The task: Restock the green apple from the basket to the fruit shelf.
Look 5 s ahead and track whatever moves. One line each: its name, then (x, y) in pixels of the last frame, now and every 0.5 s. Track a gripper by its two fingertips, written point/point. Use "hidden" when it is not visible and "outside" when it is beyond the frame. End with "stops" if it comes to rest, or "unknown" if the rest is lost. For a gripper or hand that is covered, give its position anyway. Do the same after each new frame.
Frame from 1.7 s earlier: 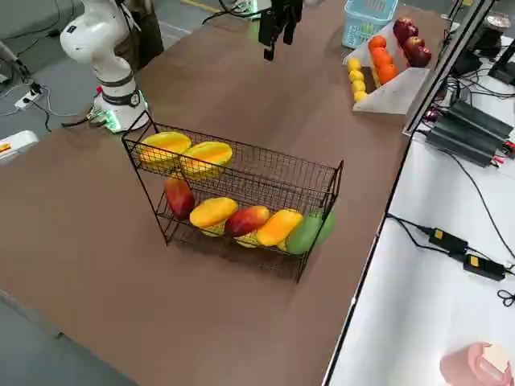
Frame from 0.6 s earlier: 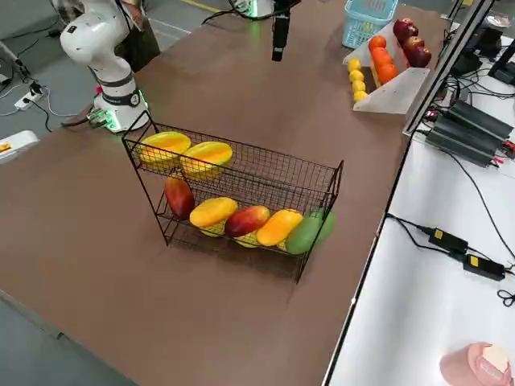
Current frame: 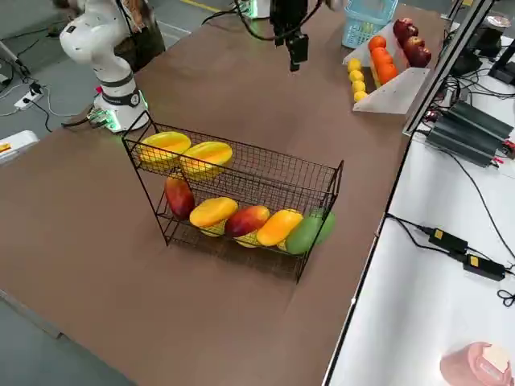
robot's left gripper: outside outside (374, 9)/(375, 2) (371, 20)/(371, 14) (370, 24)/(371, 17) (371, 27)/(372, 21) stops
robot's right gripper: (294, 69)/(280, 46) (317, 97)/(295, 76) (330, 85)/(305, 68) (328, 71)/(301, 58) (322, 70)/(295, 58) (319, 66)/(292, 56) (320, 62)/(293, 53) (320, 60)/(293, 50) (320, 56)/(293, 48) (324, 51)/(297, 44) (325, 52)/(298, 45)

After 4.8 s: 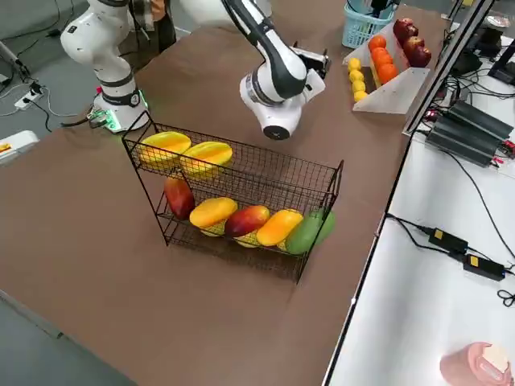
green apple: hidden hidden hidden hidden hidden (377, 2) hidden hidden (354, 10) (343, 5) (329, 18)
robot's left gripper: (372, 30)/(372, 23) (370, 29)/(371, 22) (369, 30)/(370, 24) (370, 29)/(371, 23) (376, 18)/(377, 13) outside outside outside outside/(356, 5) outside (334, 11)/(324, 18)

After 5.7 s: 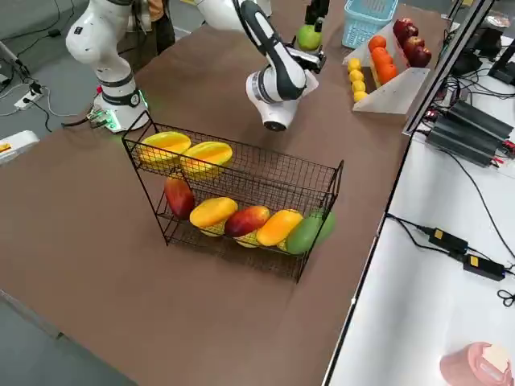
green apple: (309, 37) (307, 35) (306, 33) (306, 33) (310, 35) (314, 38) (318, 42) (323, 45) (328, 56) (333, 67) (335, 71)
robot's left gripper: (320, 27)/(312, 32) (320, 30)/(311, 35) (321, 29)/(311, 35) (328, 14)/(319, 22) outside outside outside outside outside outside outside
robot's right gripper: (320, 46)/(296, 39) (319, 46)/(297, 39) (318, 43)/(296, 37) (315, 37)/(293, 30) (319, 41)/(297, 32) (323, 46)/(299, 36) (330, 55)/(308, 43) (335, 62)/(313, 48) (338, 71)/(315, 56) (341, 77)/(318, 61) (342, 84)/(326, 62)

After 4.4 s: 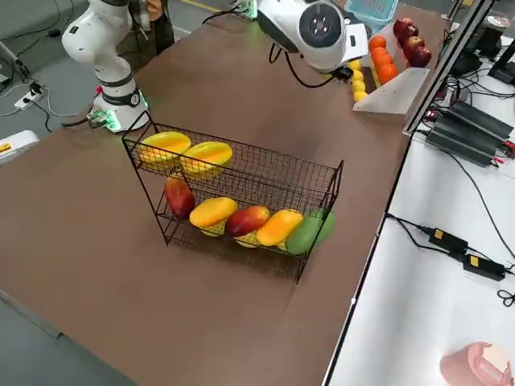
green apple: (332, 66) (335, 70) (333, 76) (325, 84) (314, 82) (302, 78) (291, 76) (279, 83) (268, 90) (260, 99) (267, 122)
robot's right gripper: (340, 76)/(317, 60) (343, 83)/(325, 62) (335, 93)/(323, 69) (333, 96)/(314, 76) (324, 99)/(302, 82) (314, 91)/(291, 74) (301, 86)/(278, 69) (286, 90)/(261, 73) (272, 97)/(242, 81) (274, 107)/(241, 95) (285, 141)/(252, 128)

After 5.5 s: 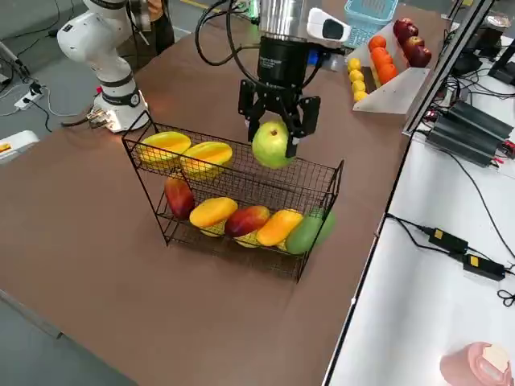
green apple: (274, 145) (275, 152) (275, 155) (274, 157) (269, 164) (264, 171) (260, 177) stops
robot's right gripper: (288, 154)/(255, 141) (289, 164)/(256, 150) (289, 164)/(257, 150) (289, 166)/(256, 152) (291, 169)/(256, 152) (285, 168)/(254, 149) (283, 155)/(259, 133) (297, 128)/(284, 107) (293, 101)/(302, 80) (279, 76)/(298, 57) (260, 30)/(279, 12)

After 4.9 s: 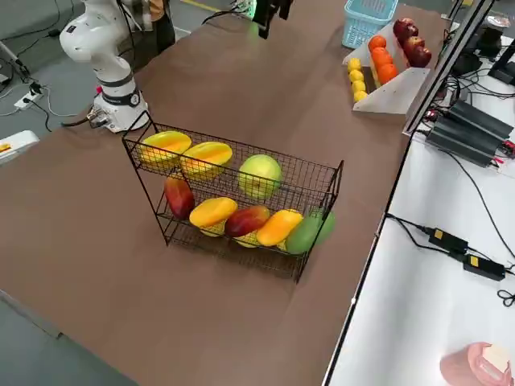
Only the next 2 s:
robot's right gripper: (264, 36)/(283, 18) (263, 42)/(280, 26) (267, 51)/(284, 36) (268, 57)/(285, 41) (267, 65)/(282, 50)

